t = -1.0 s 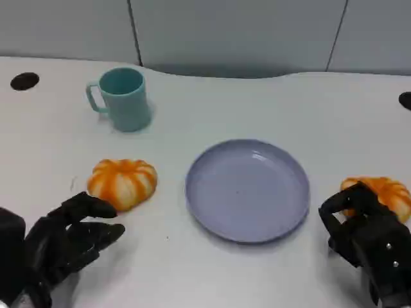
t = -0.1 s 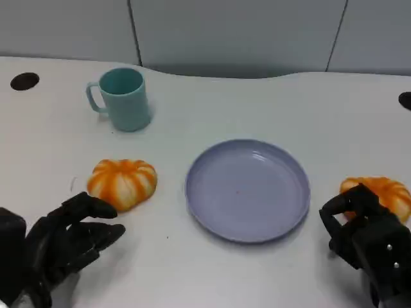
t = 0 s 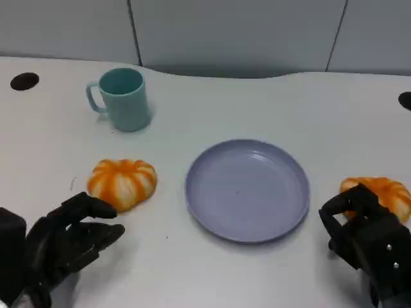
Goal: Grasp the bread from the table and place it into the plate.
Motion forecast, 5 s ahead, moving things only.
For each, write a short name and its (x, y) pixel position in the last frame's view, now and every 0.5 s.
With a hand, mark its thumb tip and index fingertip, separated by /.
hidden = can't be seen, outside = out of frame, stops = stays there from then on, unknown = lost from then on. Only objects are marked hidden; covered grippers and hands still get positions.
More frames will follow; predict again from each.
orange striped bread: (123, 184) (123, 184) (123, 184) (121, 184) (118, 185) (117, 185) (127, 174) (167, 136) (221, 146) (248, 164) (254, 198)
left robot hand: (123, 229)/(115, 214) (127, 238)/(137, 180) (121, 204)/(137, 130) (127, 216)/(139, 154) (126, 217)/(136, 166) (121, 212)/(131, 169) (132, 198)/(133, 158) (172, 165)/(169, 127) (215, 172)/(225, 137) (238, 189)/(258, 155) (234, 191)/(268, 134)
right robot hand: (320, 212)/(324, 209) (317, 213)/(320, 209) (313, 212)/(317, 209) (312, 215)/(316, 211) (312, 216)/(316, 212) (313, 216)/(317, 212) (313, 216)/(317, 212) (310, 216)/(313, 212) (306, 216)/(310, 212) (301, 215)/(305, 211) (301, 215)/(305, 211)

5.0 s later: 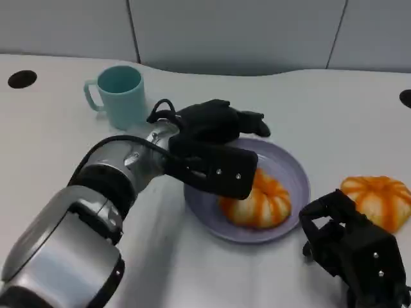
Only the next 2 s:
left robot hand: (234, 191)/(268, 134) (231, 160)/(252, 87) (158, 155)/(171, 94) (129, 195)/(129, 175) (120, 239)/(115, 226)
right robot hand: (301, 215)/(305, 211) (304, 214)/(308, 211) (308, 214)/(312, 210) (313, 213)/(317, 210) (315, 212)/(319, 209)

